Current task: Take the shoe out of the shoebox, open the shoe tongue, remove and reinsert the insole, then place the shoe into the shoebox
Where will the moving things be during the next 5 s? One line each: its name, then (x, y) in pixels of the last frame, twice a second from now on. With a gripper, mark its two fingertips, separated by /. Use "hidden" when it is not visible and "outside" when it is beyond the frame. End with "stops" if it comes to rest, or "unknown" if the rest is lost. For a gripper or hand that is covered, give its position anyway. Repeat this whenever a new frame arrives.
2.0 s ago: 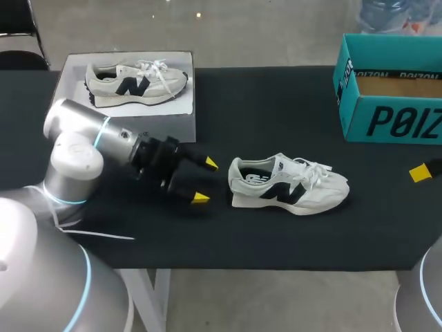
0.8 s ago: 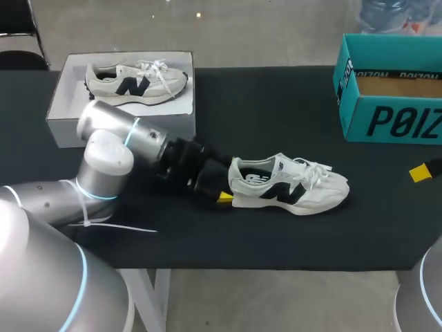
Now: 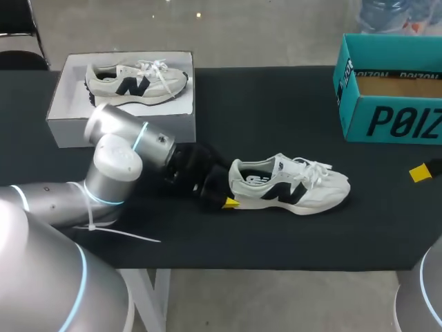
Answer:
robot's right gripper: (413, 178)/(429, 170) (413, 178)/(429, 170) (413, 178)/(429, 170) (409, 180)/(427, 174) (343, 183)/(375, 177) (305, 178)/(341, 169) (288, 163)/(325, 155) (272, 158)/(308, 153) (270, 164)/(306, 158) (261, 170)/(296, 163) (272, 171)/(290, 168)

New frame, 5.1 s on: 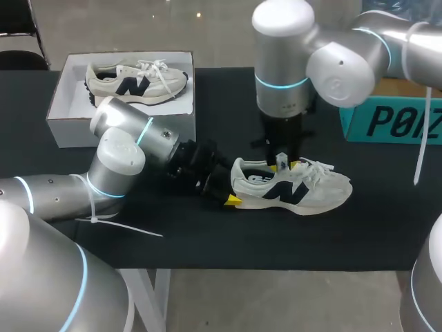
robot's right gripper: (275, 171)/(289, 168) (290, 158)/(292, 158) (314, 153)/(315, 152) (307, 155)/(328, 152) (276, 157)/(312, 148) (262, 186)/(271, 179) (268, 209)/(275, 190) (271, 215)/(262, 182) (264, 204)/(263, 190) (262, 185)/(262, 185) (275, 176)/(275, 176)

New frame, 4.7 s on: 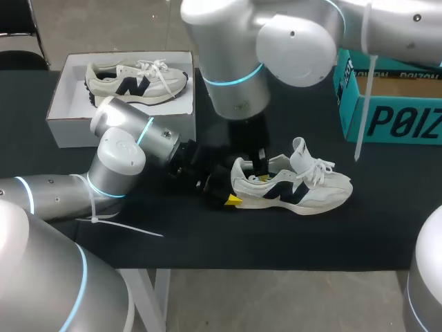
robot's right gripper: (266, 180)/(266, 180) (279, 175)/(279, 175) (276, 171)/(276, 171) (275, 170)/(275, 170) (275, 171)/(275, 170) (282, 168)/(282, 168) (281, 169)/(281, 169) (279, 178)/(279, 178) (278, 185)/(278, 175) (277, 188)/(276, 179) (274, 191)/(274, 183)

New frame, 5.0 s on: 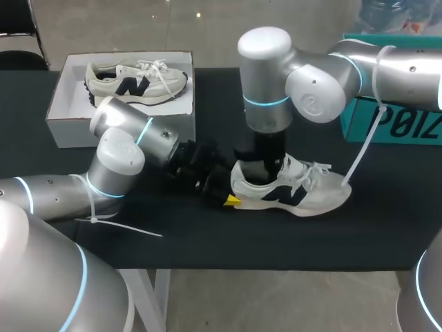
black insole with white logo: (291, 190) (290, 192) (291, 190) (292, 188) (293, 183) (291, 179) (282, 174) (275, 171) (271, 170) stops
robot's right gripper: (274, 191)/(274, 183) (273, 191)/(273, 185) (274, 188)/(274, 187) (277, 180)/(277, 180) (288, 169)/(288, 169) (288, 164)/(288, 164) (275, 158)/(275, 158) (262, 150)/(262, 150) (260, 157)/(260, 149) (265, 159)/(266, 140) (271, 157)/(269, 130)

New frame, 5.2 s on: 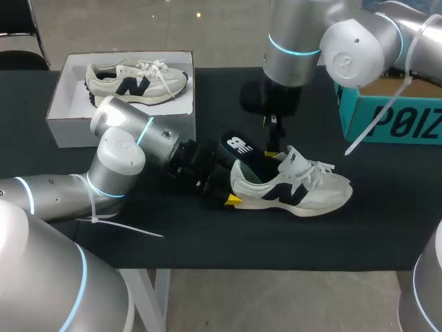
robot's right gripper: (270, 155)/(268, 129) (269, 155)/(267, 129) (263, 149)/(264, 126) (267, 149)/(267, 128) (262, 158)/(261, 140) (261, 155)/(261, 149) (260, 150)/(260, 149) (269, 148)/(270, 136) (272, 153)/(270, 137) (273, 157)/(270, 142) (262, 164)/(260, 152)

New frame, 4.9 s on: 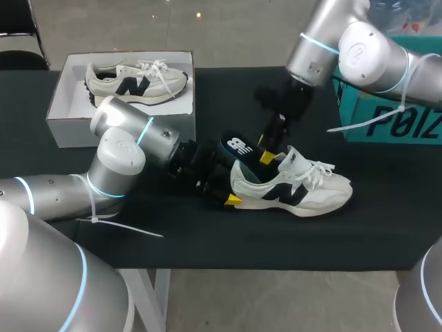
black insole with white logo: (269, 170) (269, 170) (265, 152) (262, 133) (264, 105) (276, 71) (278, 70) (278, 66) (283, 69) (288, 73) (290, 76)
robot's right gripper: (264, 163)/(261, 150) (259, 164)/(258, 159) (257, 155)/(257, 155) (252, 134)/(252, 133) (260, 93)/(260, 93) (277, 59)/(277, 58) (282, 59)/(282, 58) (283, 61)/(283, 60) (298, 51)/(298, 50) (294, 58)/(294, 58) (297, 62)/(297, 62)

